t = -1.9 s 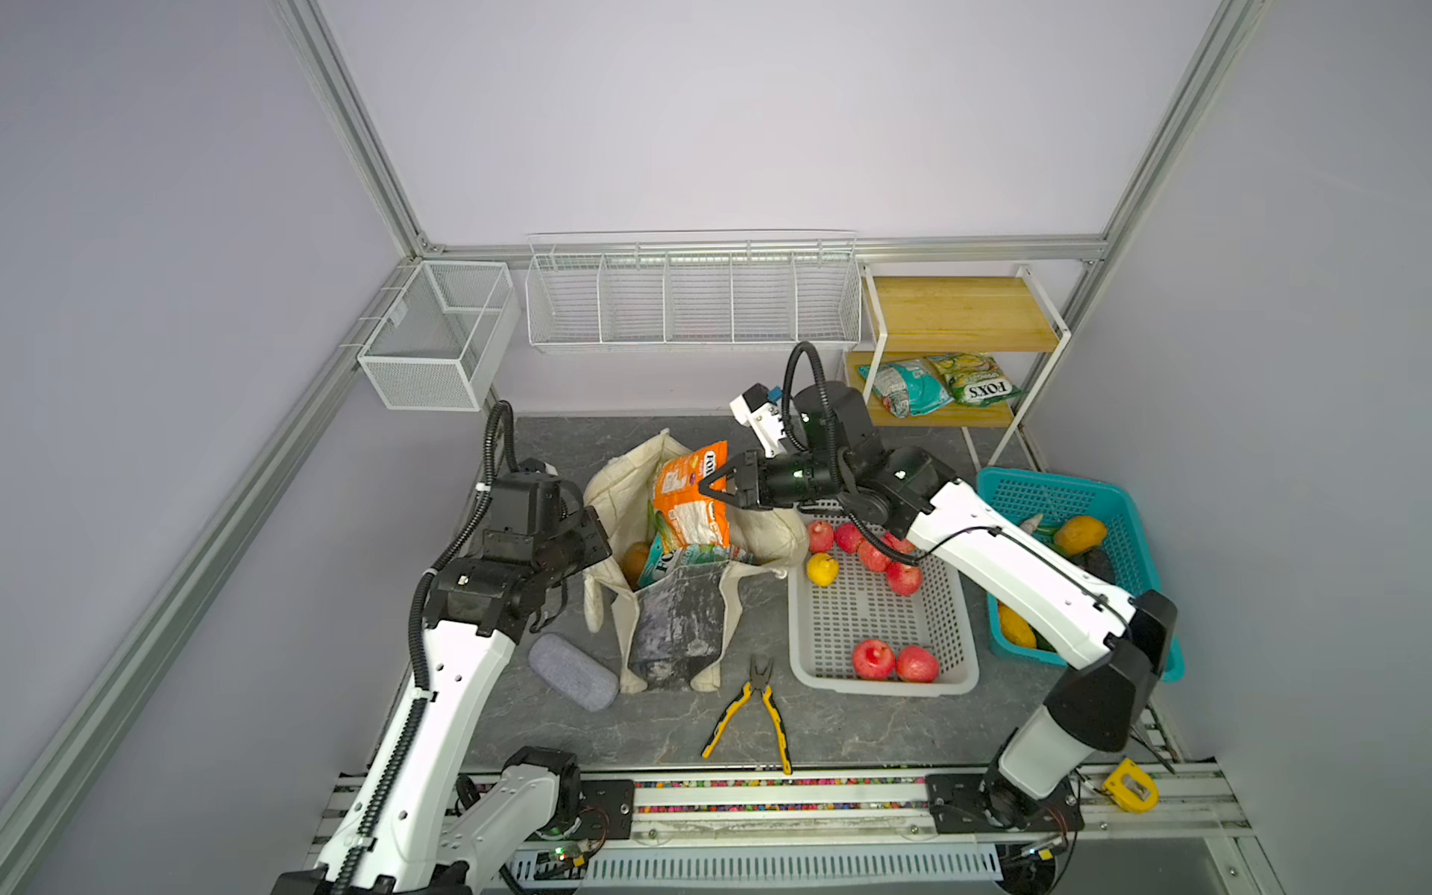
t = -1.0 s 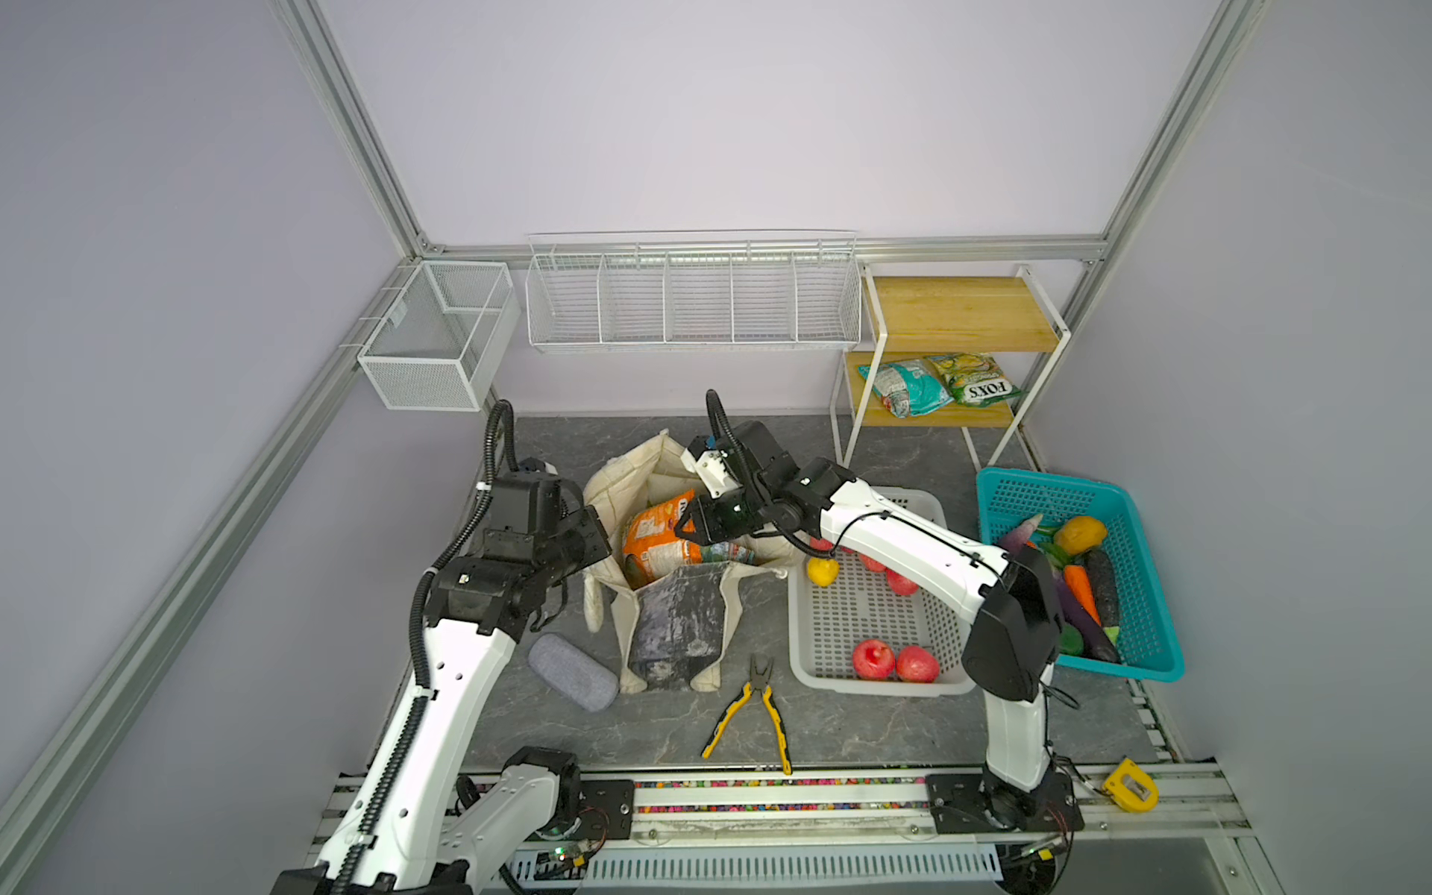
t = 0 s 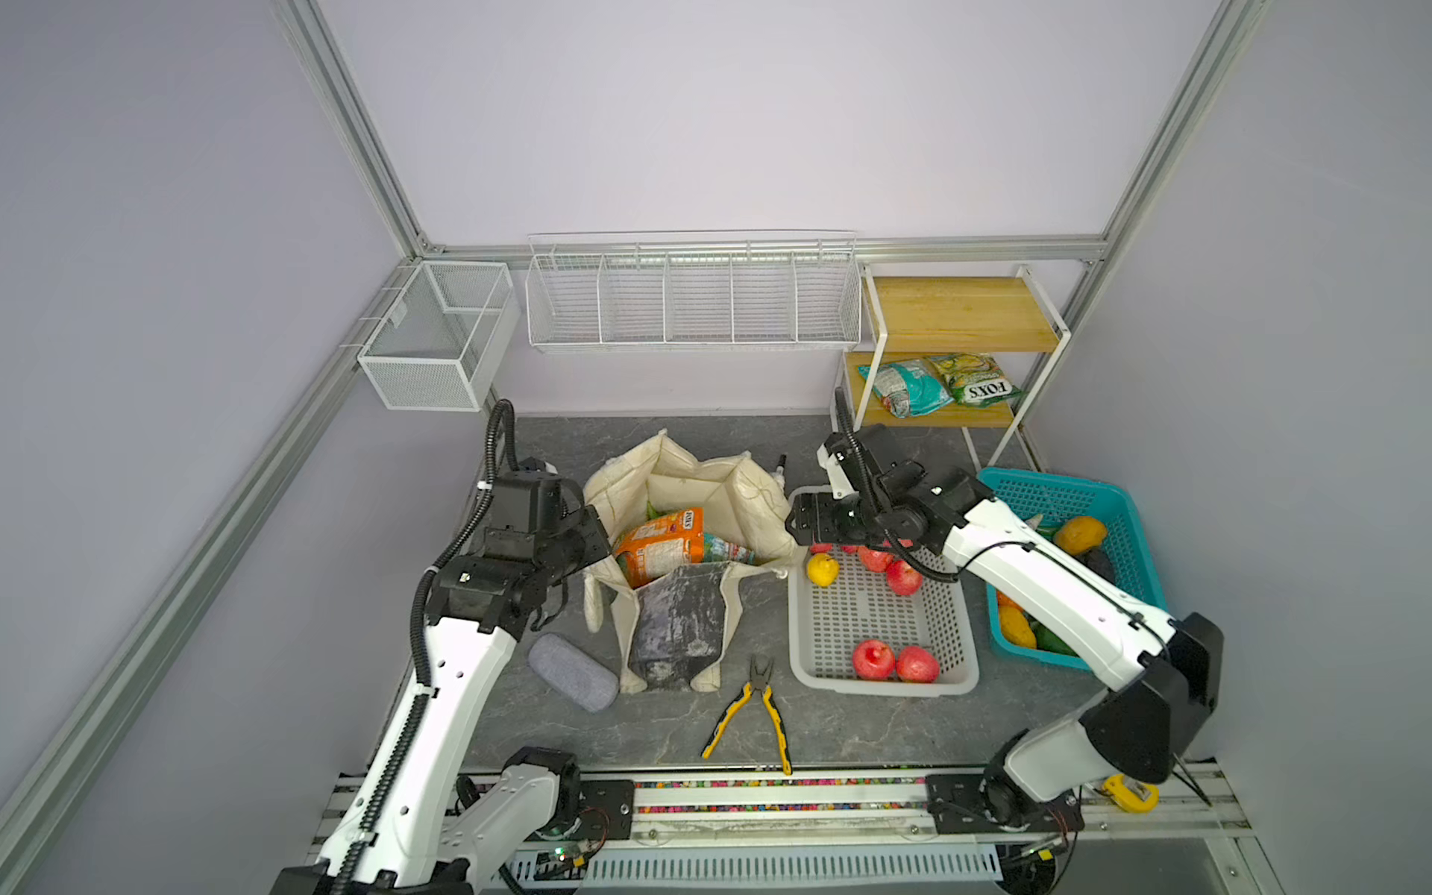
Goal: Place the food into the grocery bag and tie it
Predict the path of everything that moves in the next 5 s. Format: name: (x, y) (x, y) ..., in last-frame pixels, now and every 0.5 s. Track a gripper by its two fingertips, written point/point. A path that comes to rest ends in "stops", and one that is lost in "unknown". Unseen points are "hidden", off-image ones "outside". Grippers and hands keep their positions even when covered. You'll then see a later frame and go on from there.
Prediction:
robot's left gripper: (595, 531)/(596, 530) (595, 531)/(596, 530) (607, 511)/(608, 511) (622, 492)/(623, 492) (624, 493)/(625, 492) (607, 505)/(608, 504) (596, 513)/(597, 513) stops
robot's right gripper: (787, 527)/(833, 527) (775, 545)/(791, 548) (719, 496)/(721, 496) (730, 514)/(732, 513) (694, 529)/(700, 528) (697, 518)/(720, 514) (718, 479)/(761, 477) (796, 495)/(829, 510) (769, 515)/(795, 533) (746, 516)/(771, 532) (763, 529)/(773, 535)

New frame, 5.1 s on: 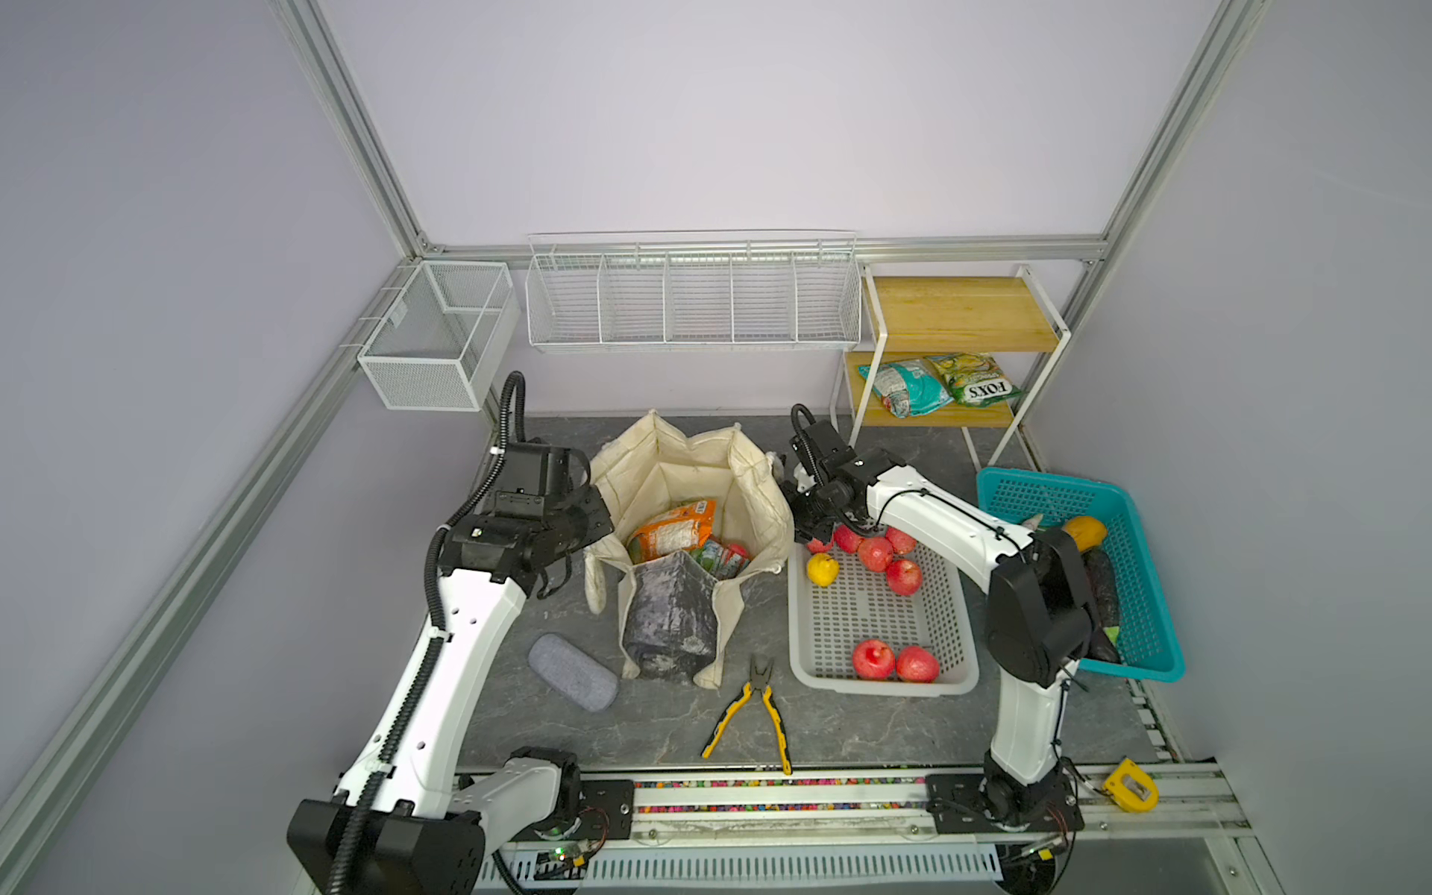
robot's left gripper: (595, 517)/(596, 517) (596, 517)/(596, 517) (599, 505)/(621, 494) (488, 535)/(526, 495) (560, 628)/(575, 592) (574, 598)/(584, 565) (598, 592)/(607, 564) (597, 575)/(601, 566) (597, 578)/(600, 571) (535, 543)/(536, 541) (536, 461)/(537, 460)
robot's right gripper: (769, 530)/(775, 533) (811, 491)/(814, 493) (803, 456)/(807, 457) (813, 451)/(816, 452) (838, 443)/(841, 445) (841, 450)/(844, 451) (841, 454)/(844, 455) (841, 454)/(844, 456) (842, 455)/(845, 456) (841, 449)/(844, 450) (802, 444)/(805, 443)

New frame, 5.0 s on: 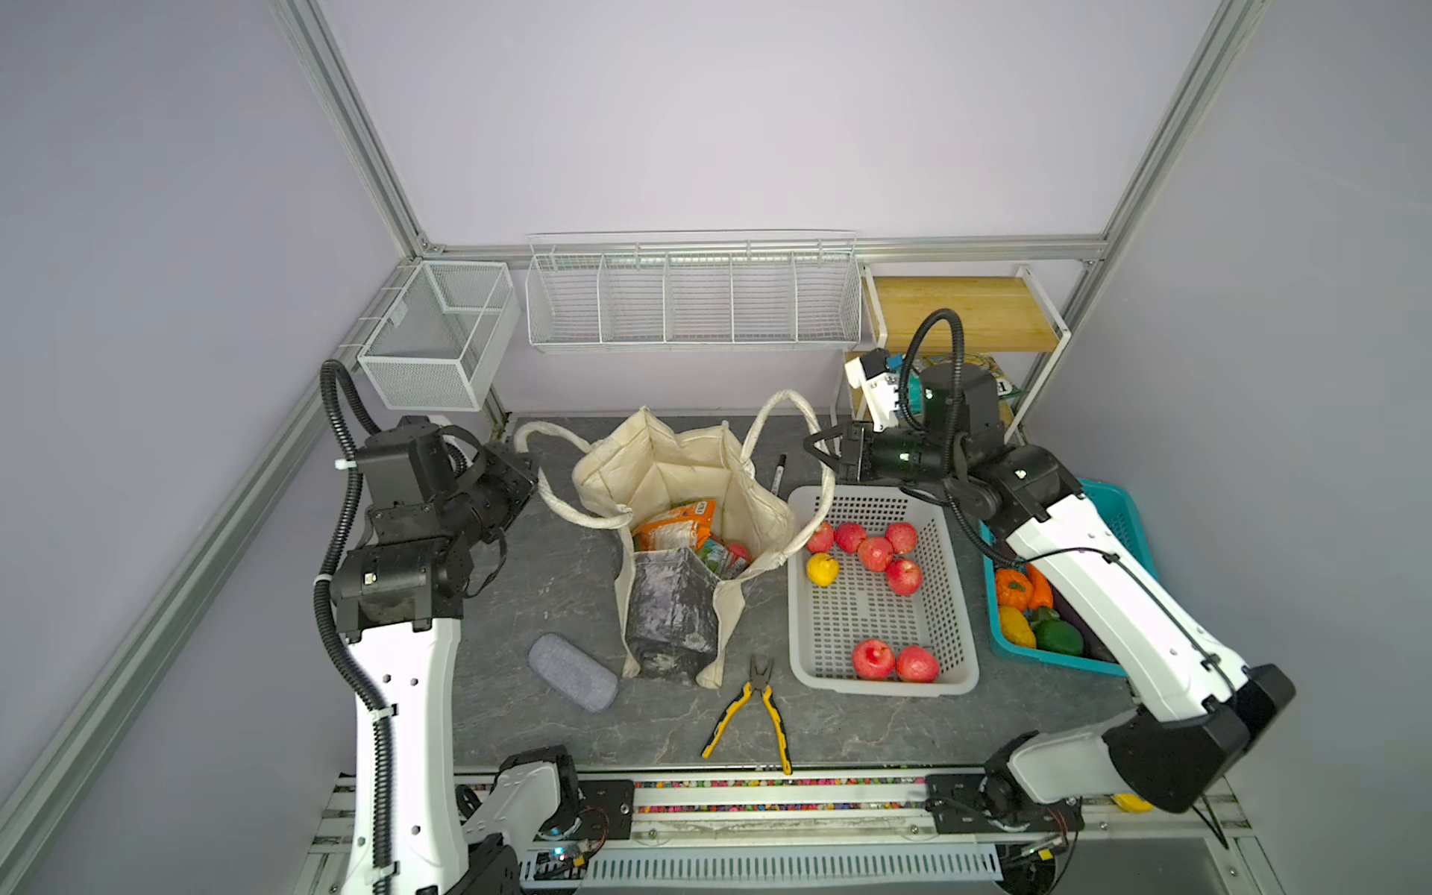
robot's left gripper: (536, 461)/(537, 460) (604, 391)/(605, 390) (660, 381)/(661, 380) (679, 385)/(680, 385) (687, 402)/(688, 401) (652, 403)/(672, 382) (635, 404)/(654, 377) (656, 399)/(673, 375) (673, 395)/(686, 378) (676, 399)/(676, 398) (672, 420)/(673, 419)
robot's right gripper: (803, 444)/(805, 443) (746, 435)/(748, 434) (690, 448)/(692, 447) (658, 428)/(660, 427) (653, 397)/(655, 397) (660, 396)/(662, 395) (668, 404)/(669, 403) (675, 416)/(676, 415) (674, 424)/(676, 423) (677, 433)/(685, 429) (686, 426)/(695, 421)

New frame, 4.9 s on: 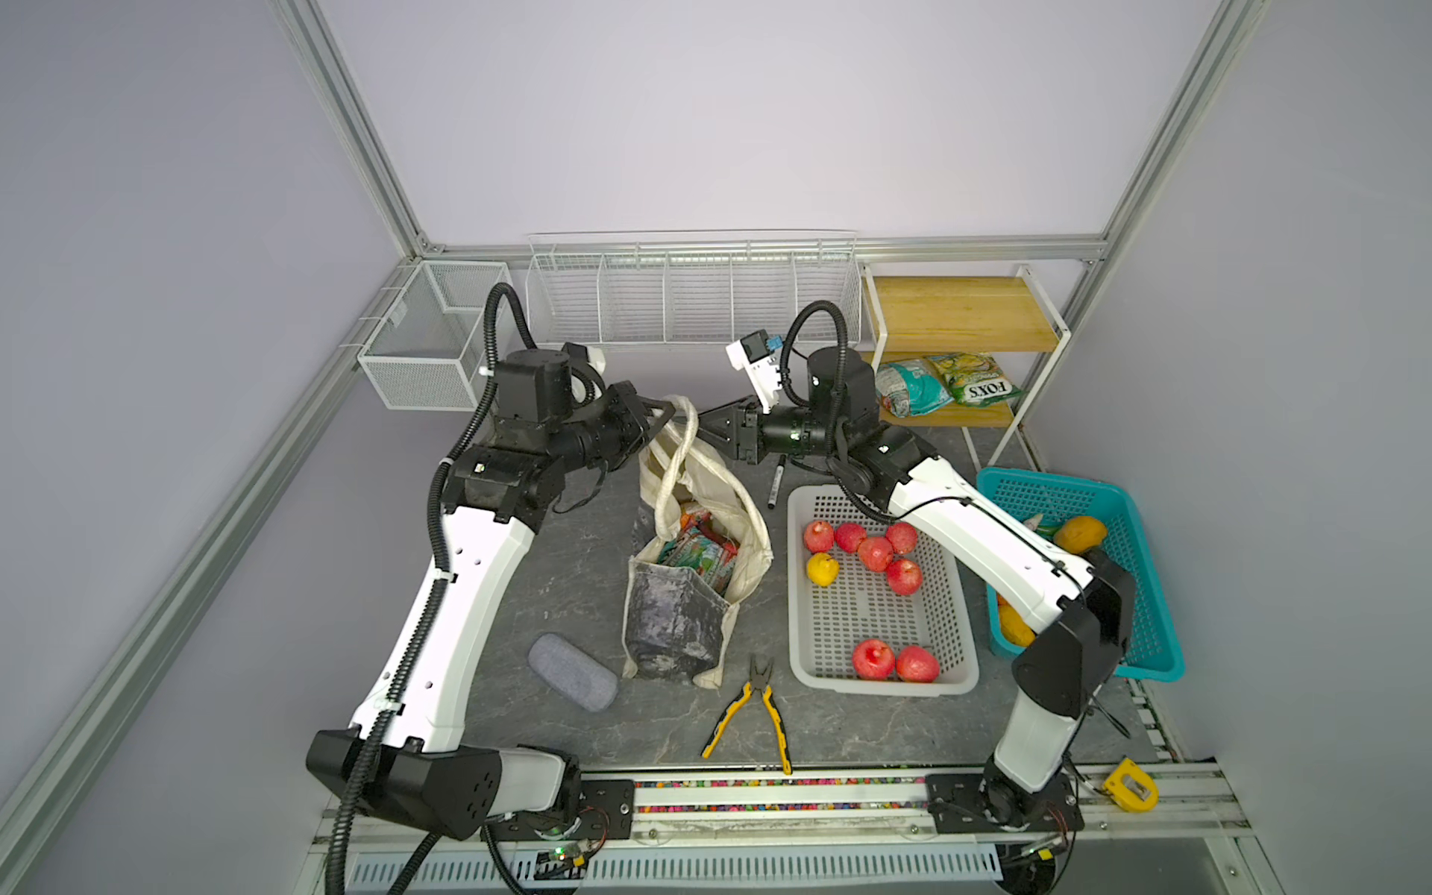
robot's left gripper: (671, 413)/(672, 412) (677, 423)/(678, 422) (689, 403)/(690, 402) (701, 394)/(702, 393) (705, 396)/(706, 395) (703, 400)/(703, 399) (701, 406)/(702, 405) (699, 409)/(700, 408) (689, 412)/(690, 411) stops
robot's right gripper: (686, 427)/(695, 421) (687, 417)/(695, 412) (750, 404)/(763, 397) (742, 474)/(748, 467) (711, 484)/(713, 474) (703, 467)/(699, 453) (692, 446)/(686, 432) (689, 439)/(681, 424) (674, 438)/(668, 426) (666, 435)/(663, 427) (661, 442)/(660, 442)

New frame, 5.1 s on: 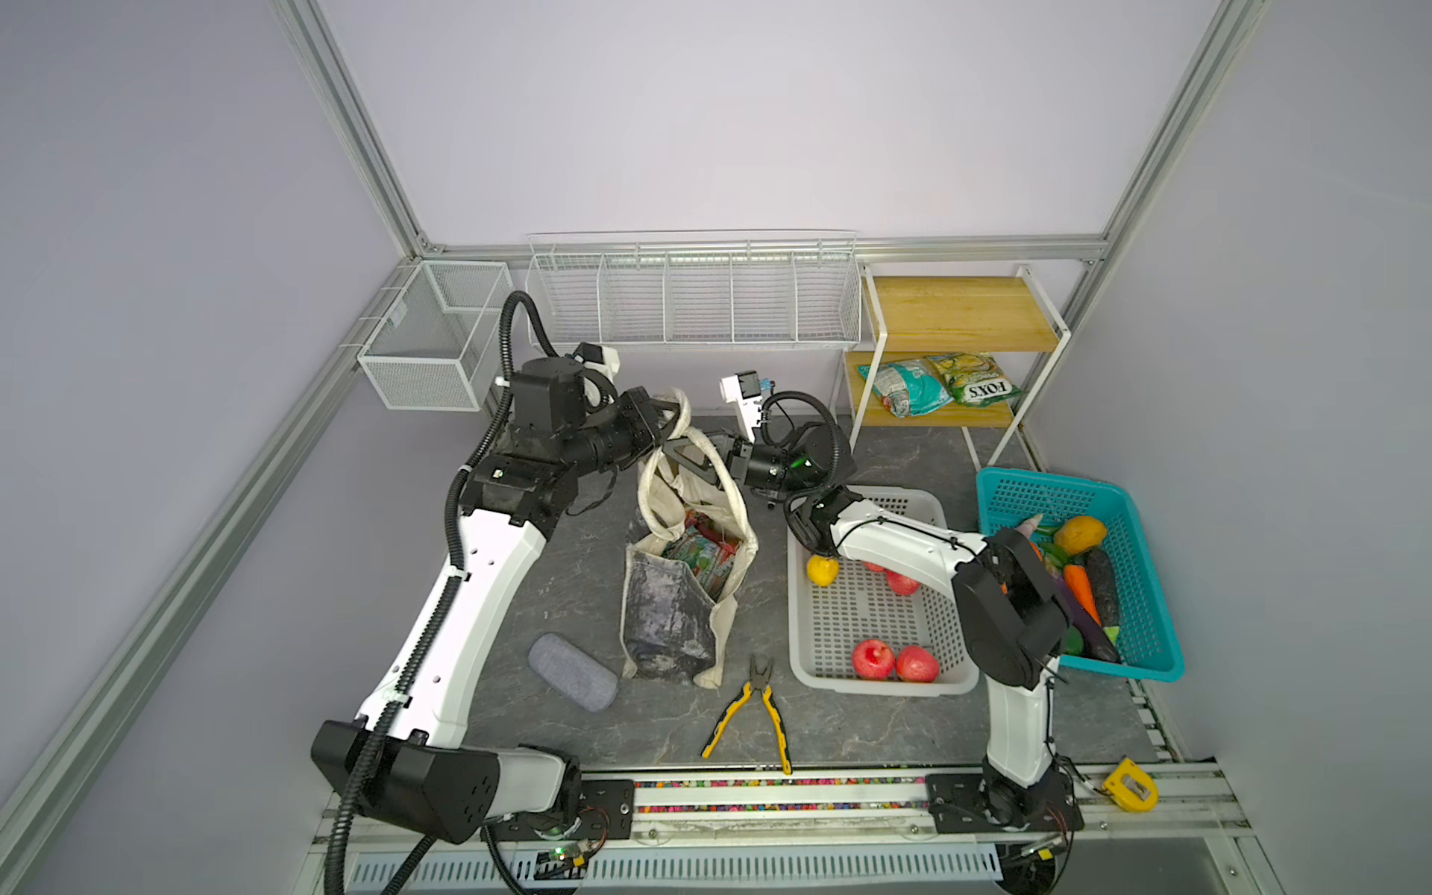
cream canvas tote bag: (685, 555) (687, 555) (684, 558) (685, 562) (690, 567) (696, 571) (699, 573) (702, 569) (710, 555) stops
robot's left gripper: (682, 415)/(683, 414) (677, 431)/(678, 430) (661, 450)/(662, 449) (631, 473)/(632, 472) (603, 490)/(603, 489) (579, 496)/(580, 494) (577, 490)/(577, 489) (578, 469)/(578, 468) (581, 452)/(581, 451) stops
robot's right gripper: (663, 447)/(662, 446) (694, 471)/(695, 470) (725, 476)/(726, 474) (762, 474)/(764, 473) (788, 482)/(790, 481) (816, 501)/(818, 501) (835, 519)/(837, 518) stops

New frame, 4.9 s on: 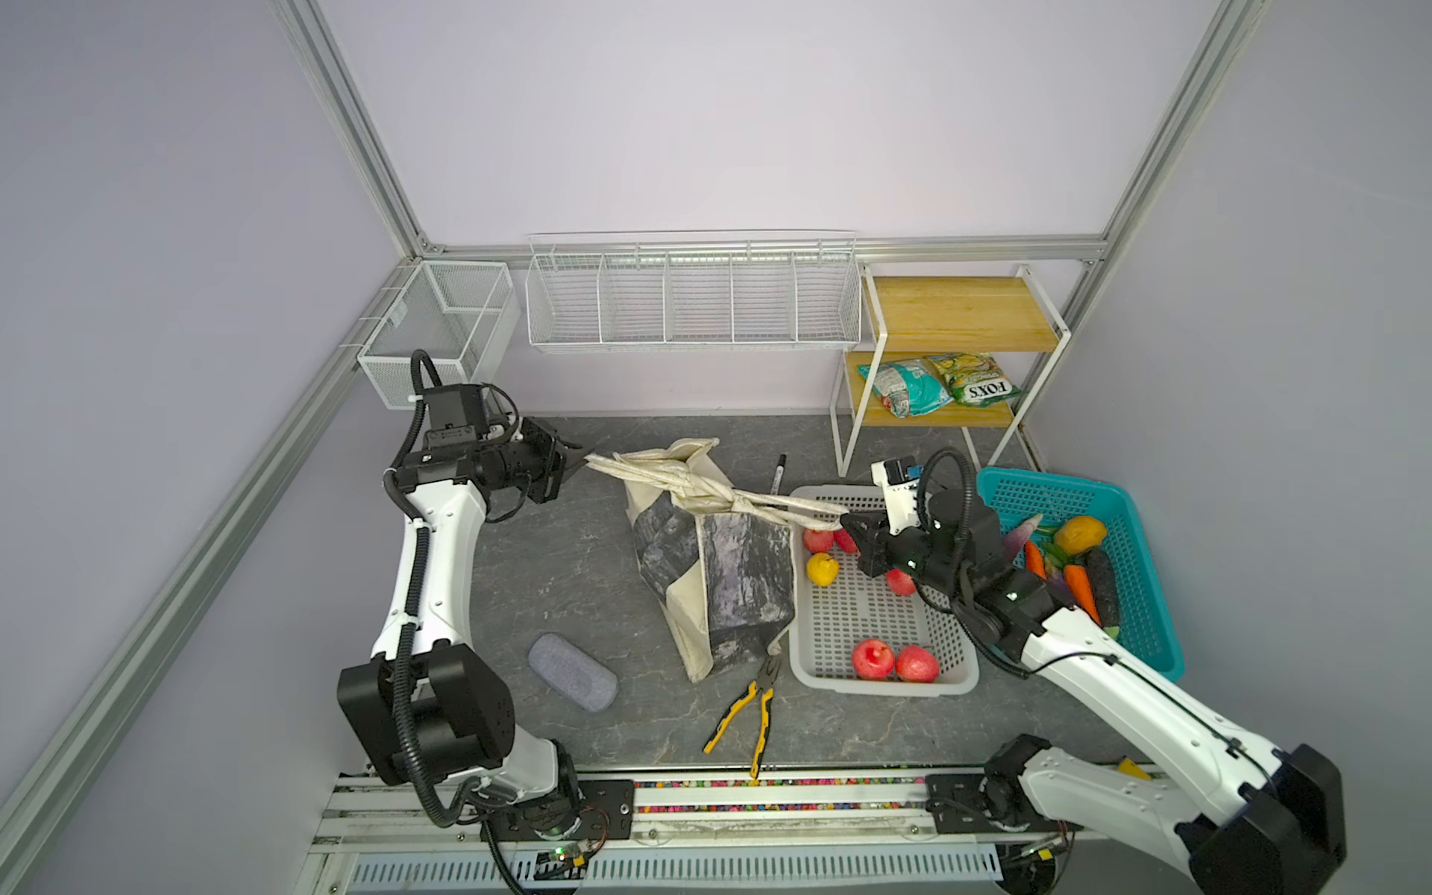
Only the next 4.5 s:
robot's left gripper: (587, 450)/(587, 449) (579, 457)/(582, 449) (548, 454)/(560, 425) (495, 444)/(523, 407) (470, 531)/(528, 495) (483, 554)/(537, 522) (504, 554)/(557, 527) (525, 537)/(580, 519) stops
robot's right gripper: (846, 517)/(847, 517) (839, 518)/(844, 516) (837, 520)/(860, 513) (855, 507)/(891, 497) (933, 498)/(986, 498) (955, 519)/(1006, 524) (949, 511)/(997, 517) stops

